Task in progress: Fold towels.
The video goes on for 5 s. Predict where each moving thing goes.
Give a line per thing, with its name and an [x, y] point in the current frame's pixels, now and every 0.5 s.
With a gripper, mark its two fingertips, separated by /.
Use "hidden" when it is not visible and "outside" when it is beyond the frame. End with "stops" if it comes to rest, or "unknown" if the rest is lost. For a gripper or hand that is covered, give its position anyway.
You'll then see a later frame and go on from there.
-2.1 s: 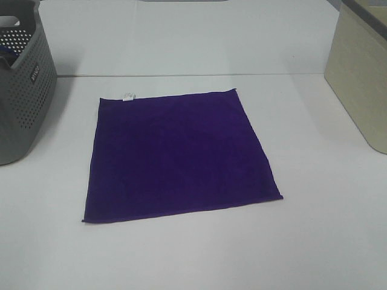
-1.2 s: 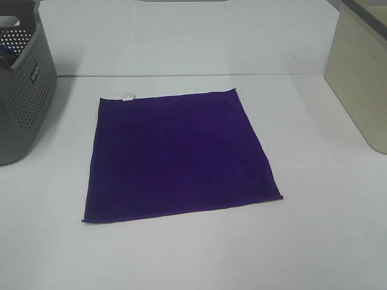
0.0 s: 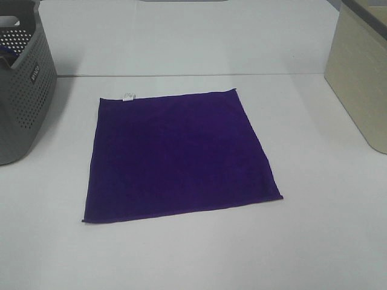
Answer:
left gripper: outside outside outside outside outside outside outside [87, 175]/[45, 192] [94, 180]/[55, 199] [99, 183]/[62, 204] [100, 182]/[62, 204]
right gripper: outside outside outside outside outside [316, 137]/[376, 140] [306, 140]/[359, 148] [288, 147]/[328, 163] [276, 157]/[310, 176] [273, 164]/[305, 183] [270, 169]/[302, 187]

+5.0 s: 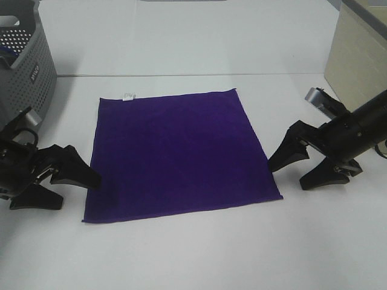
purple towel: [178, 155] [178, 155] [181, 153] [181, 156] [174, 160] [170, 139] [171, 123] [172, 127] stops
left gripper: [100, 182]/[62, 204] [120, 190]/[92, 207] [144, 196]/[131, 203] [137, 209]/[131, 213] [107, 213]/[101, 216] [96, 158]/[91, 161] [113, 106]/[109, 108] [122, 110]/[116, 112] [117, 108]/[95, 109] [113, 108]/[77, 112] [120, 119]/[88, 129]
right gripper: [270, 169]/[302, 187] [242, 177]/[274, 187] [244, 182]/[261, 184] [250, 185]/[255, 185] [251, 177]/[256, 179] [247, 134]/[252, 136] [239, 92]/[244, 94] [238, 107]/[243, 109] [233, 110]/[253, 113] [232, 109]/[266, 113] [234, 108]/[269, 113]

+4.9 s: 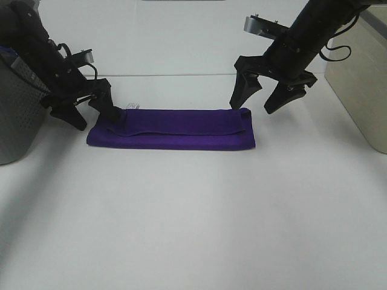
purple towel: [172, 129] [178, 129] [181, 126] [183, 117] [200, 121] [204, 123] stops
left gripper: [117, 118]/[83, 129] [141, 123]/[114, 128] [134, 121]/[130, 123] [165, 89]/[160, 92] [213, 105]/[207, 108] [225, 92]/[200, 96] [155, 44]/[121, 42] outside outside outside outside
right gripper: [234, 108]/[268, 112] [237, 115]/[270, 120] [241, 116]/[274, 123] [245, 90]/[280, 96] [252, 60]/[289, 66] [256, 52]/[294, 59] [279, 55]/[321, 56] outside outside outside outside

